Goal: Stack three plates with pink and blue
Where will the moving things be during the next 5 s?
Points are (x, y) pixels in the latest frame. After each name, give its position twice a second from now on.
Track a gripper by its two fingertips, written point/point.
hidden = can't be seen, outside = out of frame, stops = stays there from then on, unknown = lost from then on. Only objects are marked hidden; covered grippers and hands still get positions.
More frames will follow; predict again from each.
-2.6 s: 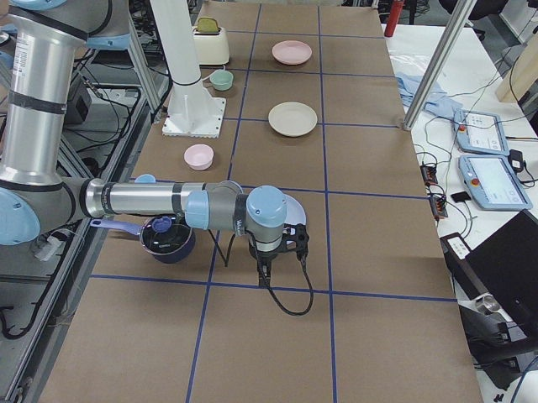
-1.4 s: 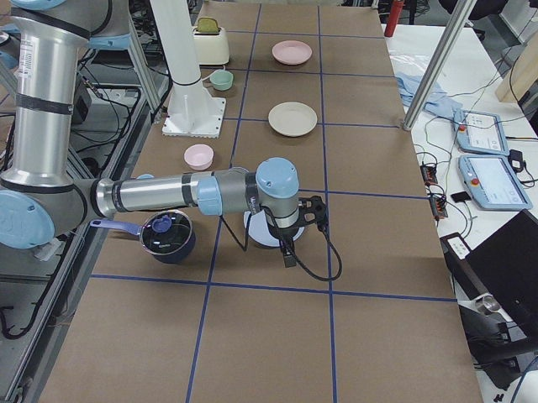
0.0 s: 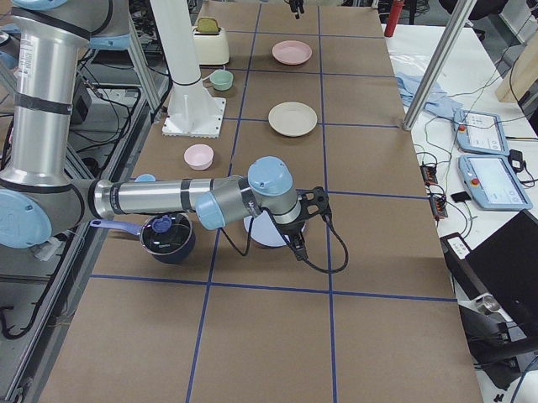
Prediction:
pink plate: (292, 52) (292, 52) (292, 52) (290, 53) (285, 56) (286, 54) (287, 69) (287, 97) (288, 111) (290, 115) (292, 118)
robot's left gripper: (303, 18)/(298, 23) (299, 35)/(295, 40) (296, 42)/(292, 47) (293, 49)/(291, 51) (290, 51)/(290, 51) (293, 47)/(293, 47) (294, 62)/(294, 62) (291, 91)/(291, 91) (293, 102)/(293, 103) (295, 102)/(295, 104) (306, 86)/(303, 93)

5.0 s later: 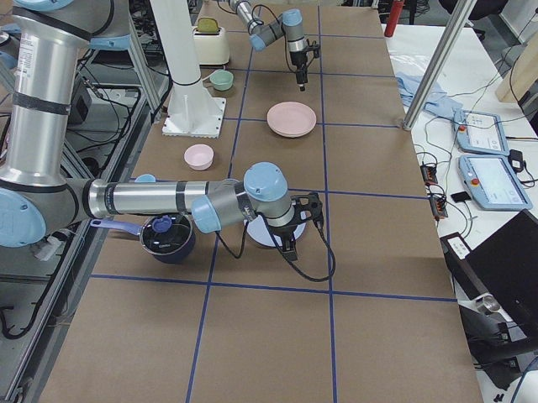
blue plate: (275, 219) (275, 219) (275, 219) (275, 219) (275, 219) (276, 214) (286, 178) (296, 142) (302, 117) (295, 117) (292, 117)
robot's left gripper: (306, 86)/(303, 93) (318, 55)/(310, 63) (328, 26)/(318, 34) stops
robot's right gripper: (289, 227)/(294, 255) (277, 225)/(279, 252) (268, 234)/(267, 258) (269, 237)/(268, 257) (267, 237)/(266, 252) (268, 239)/(267, 242) (281, 208)/(281, 210) (300, 155)/(300, 156) (295, 129)/(294, 130) (288, 124)/(288, 125) (294, 119)/(291, 130)

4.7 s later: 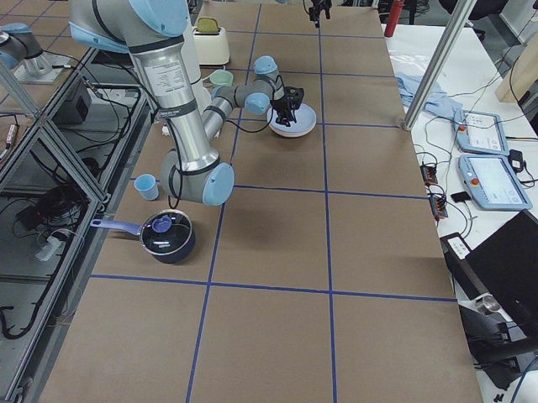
robot's left gripper: (328, 24)/(318, 32) (327, 24)/(317, 32) (322, 16)/(315, 24) outside/(312, 5) outside/(302, 5) outside/(301, 2) outside stops
robot's right gripper: (290, 123)/(289, 127) (300, 117)/(295, 131) (320, 127)/(318, 142) (326, 169)/(333, 188) (300, 223)/(305, 248) (273, 254)/(273, 283) (266, 259)/(266, 289) (267, 258)/(267, 288) stops

